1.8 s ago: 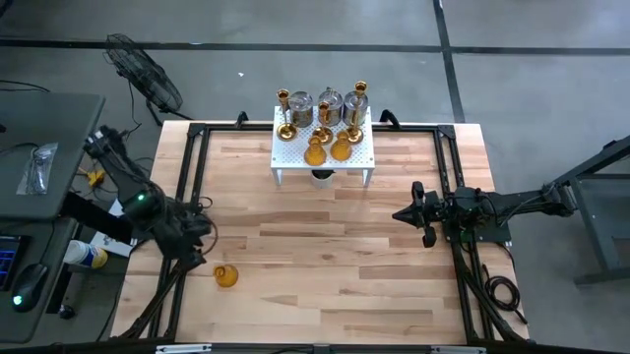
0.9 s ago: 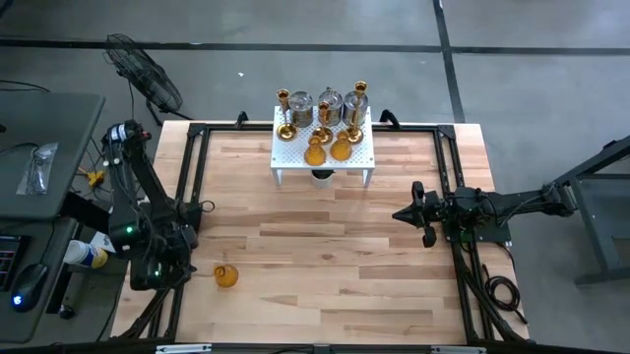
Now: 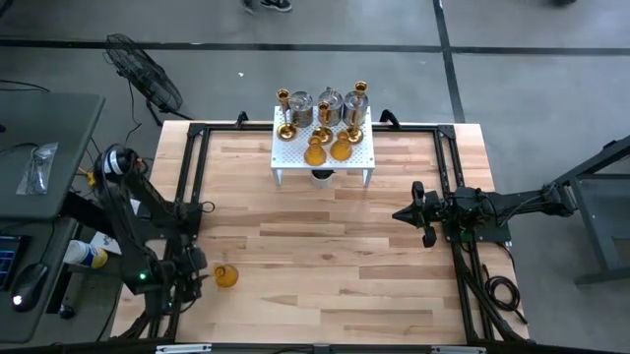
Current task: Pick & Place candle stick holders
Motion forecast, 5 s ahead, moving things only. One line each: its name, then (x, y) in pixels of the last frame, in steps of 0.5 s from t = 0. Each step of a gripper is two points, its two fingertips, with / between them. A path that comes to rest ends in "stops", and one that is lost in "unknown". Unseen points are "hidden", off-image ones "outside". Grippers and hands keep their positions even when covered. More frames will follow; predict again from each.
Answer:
amber glass candle holder: (226, 275) (226, 275) (226, 275) (226, 275) (226, 275) (227, 278) (227, 278) (242, 270) (265, 246) (275, 204) (277, 164)
robot's left gripper: (204, 257)/(207, 276) (212, 265)/(216, 283) (221, 266)/(224, 285) (226, 262)/(230, 281) (225, 266)/(228, 281) (227, 271)/(228, 280) (228, 270)/(230, 279) (243, 263)/(245, 272) (269, 239)/(273, 248) (273, 189)/(281, 195) (273, 151)/(282, 155)

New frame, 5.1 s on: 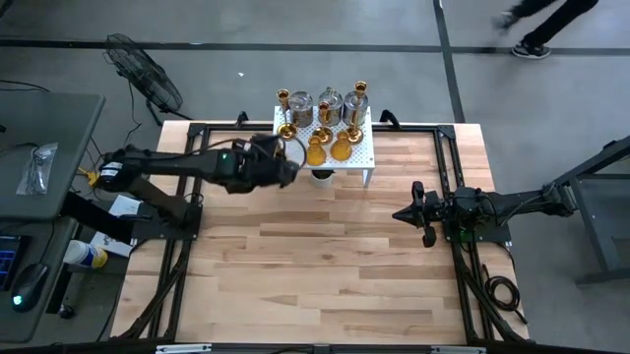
amber glass candle holder: (278, 156) (287, 149) hidden hidden hidden hidden hidden hidden hidden (288, 149) (288, 149)
robot's left gripper: (273, 144)/(281, 149) (283, 138)/(291, 142) (286, 137)/(294, 140) (285, 137)/(294, 140) (285, 137)/(294, 140) (285, 138)/(294, 141) (280, 134)/(297, 140) (279, 129)/(297, 136) (280, 123)/(299, 133) (307, 162)/(314, 175) (315, 181)/(315, 181)

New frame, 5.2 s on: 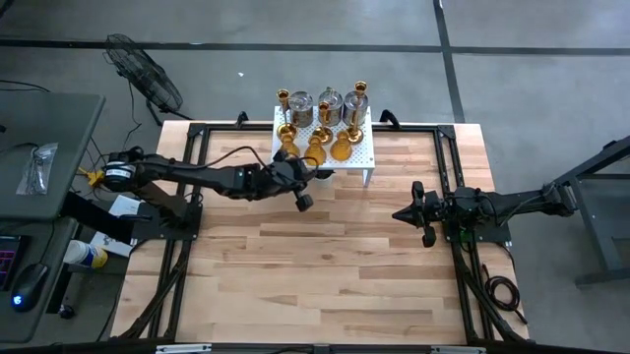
robot's left gripper: (315, 174)/(315, 174) (317, 168)/(317, 168) (315, 162)/(315, 162) (314, 158)/(314, 158) (317, 165)/(317, 165) (305, 175)/(305, 175) (276, 191)/(276, 191) (253, 198)/(253, 198) (246, 200)/(246, 200) (246, 207)/(246, 207) (245, 210)/(245, 210)

